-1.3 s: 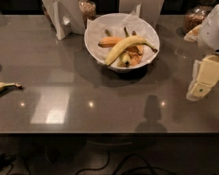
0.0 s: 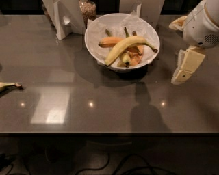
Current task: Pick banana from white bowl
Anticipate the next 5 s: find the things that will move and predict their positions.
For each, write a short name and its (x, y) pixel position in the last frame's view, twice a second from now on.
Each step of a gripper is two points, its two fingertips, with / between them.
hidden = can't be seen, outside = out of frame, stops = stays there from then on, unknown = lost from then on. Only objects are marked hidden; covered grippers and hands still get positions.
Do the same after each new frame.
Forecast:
robot gripper: (170, 27)/(175, 83) (156, 19)/(165, 72) (142, 14)/(153, 65) (130, 15)/(141, 60) (122, 23)/(130, 53) (125, 25)/(132, 54) (129, 29)/(135, 55) (129, 32)/(134, 52) (129, 35)/(133, 50) (130, 36)/(133, 49) (134, 35)/(138, 49)

